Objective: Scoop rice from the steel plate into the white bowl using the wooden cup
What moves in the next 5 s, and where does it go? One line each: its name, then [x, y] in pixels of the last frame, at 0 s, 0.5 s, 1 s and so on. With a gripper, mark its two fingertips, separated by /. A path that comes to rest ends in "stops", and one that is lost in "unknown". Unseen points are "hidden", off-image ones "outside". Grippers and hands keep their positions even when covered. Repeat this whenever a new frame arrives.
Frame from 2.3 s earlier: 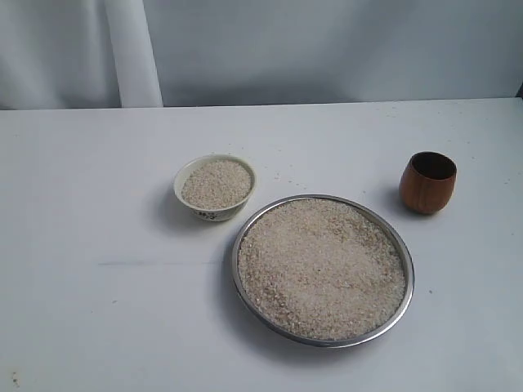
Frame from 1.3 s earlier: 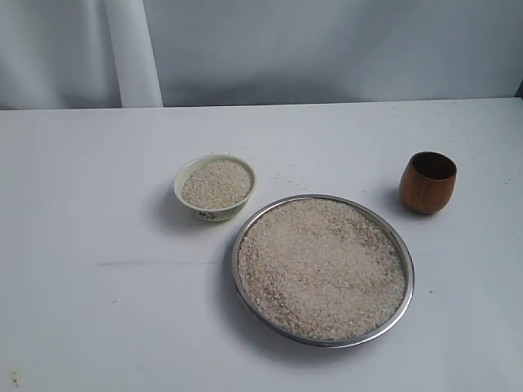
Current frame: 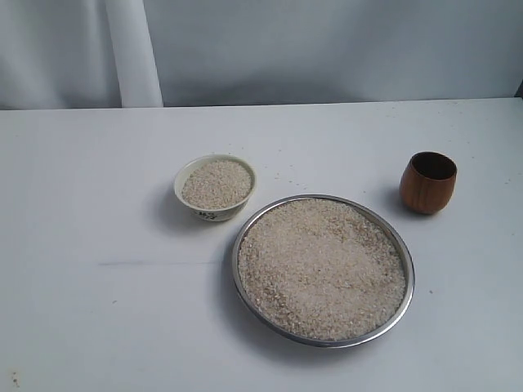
robot's right gripper: outside outside outside [483, 124]/[483, 124] [429, 160]/[453, 148] [414, 167]/[476, 149] [414, 171]/[476, 148] [402, 197]/[459, 176] [400, 182]/[454, 161] [392, 184]/[443, 163] [391, 177]/[442, 160]

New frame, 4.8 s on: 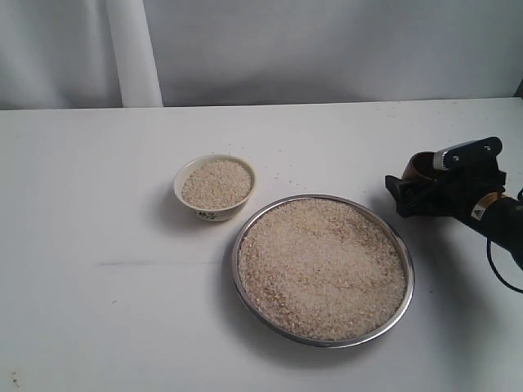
wooden cup: [427, 183] [427, 183] [427, 183] [414, 159] [400, 135] [389, 116] hidden hidden hidden [371, 259] [358, 265]
robot's right gripper: [391, 178]/[442, 160] [391, 177]/[443, 160] [390, 179]/[440, 164] [393, 177]/[432, 167] [380, 182]/[416, 165] [378, 146]/[417, 100] [379, 196]/[387, 131] [394, 240]/[380, 183] [390, 245]/[376, 188] [390, 262]/[378, 206] [367, 275]/[357, 220]

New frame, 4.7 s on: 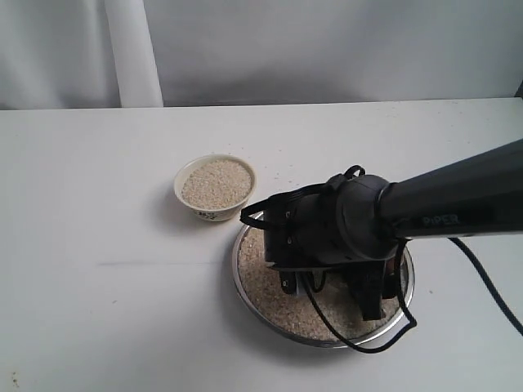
wooden cup: [369, 267] [350, 263] [328, 260] [319, 258] [312, 256] [301, 233] [287, 170] [265, 119] [237, 130] hidden hidden
robot's right gripper: [386, 269]/[374, 214] [359, 275]/[350, 221] [332, 273]/[327, 219] [319, 281]/[322, 228] [310, 277]/[326, 227] [284, 263]/[314, 222] [269, 213]/[304, 172] [265, 124]/[304, 87] [235, 156]/[258, 112] [244, 165]/[253, 116] [257, 163]/[253, 114]

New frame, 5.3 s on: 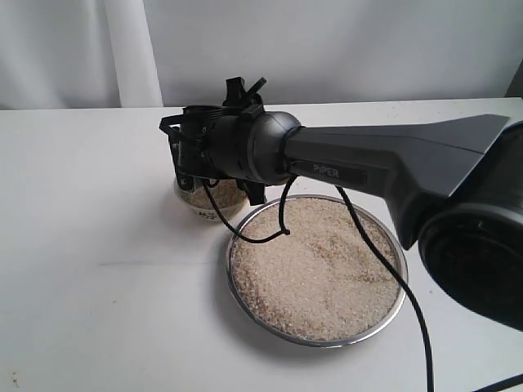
wooden cup: hidden [238, 136] [238, 124] [235, 122] [268, 126] [346, 177] [368, 219] [357, 230] [344, 233] [328, 228] [319, 224]
robot's right gripper: [267, 159]/[257, 110] [258, 150]/[238, 103] [264, 135]/[236, 93] [258, 121]/[225, 81] [278, 147]/[280, 86] [372, 218]/[373, 165] [387, 252]/[386, 200] [379, 259]/[377, 209] [354, 263]/[354, 214] [333, 262]/[336, 215] [329, 265]/[333, 217]

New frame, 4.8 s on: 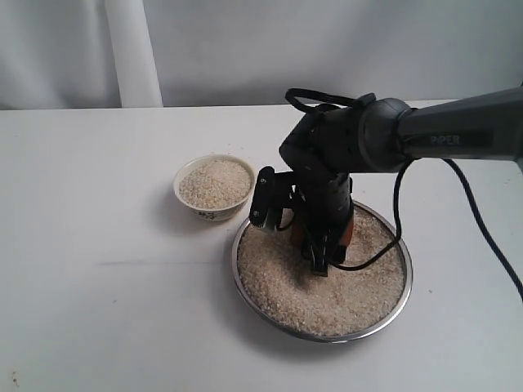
wooden cup: [323, 225] [313, 221] [307, 218] [319, 209] [300, 126] [258, 99] [234, 114] [235, 149] hidden hidden hidden
robot's right gripper: [330, 262]/[335, 215] [317, 259]/[329, 214] [299, 253]/[317, 210] [302, 220]/[333, 181] [286, 149]/[325, 111] [259, 100]/[295, 58] [237, 139]/[255, 94] [251, 162]/[252, 114] [255, 150]/[244, 102] [265, 147]/[250, 100] [278, 148]/[260, 102]

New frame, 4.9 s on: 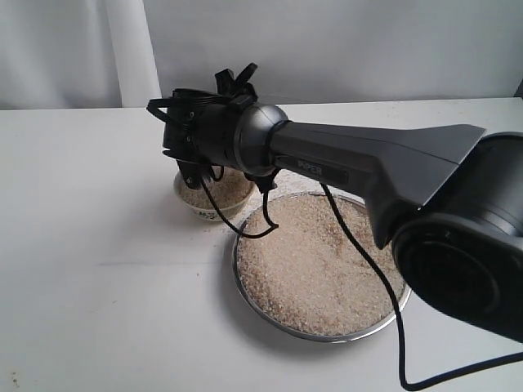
wooden cup: hidden hidden [230, 142] [234, 139] [229, 139] [303, 167] [364, 232] [372, 256] [355, 263] [334, 258] [324, 252]
robot's right gripper: [276, 148]/[258, 102] [271, 151]/[250, 105] [261, 157]/[237, 112] [262, 148]/[229, 109] [260, 141]/[235, 92] [307, 177]/[314, 123] [397, 265]/[379, 212] [396, 280]/[380, 227] [374, 292]/[362, 239] [348, 290]/[339, 238] [334, 287]/[332, 237]

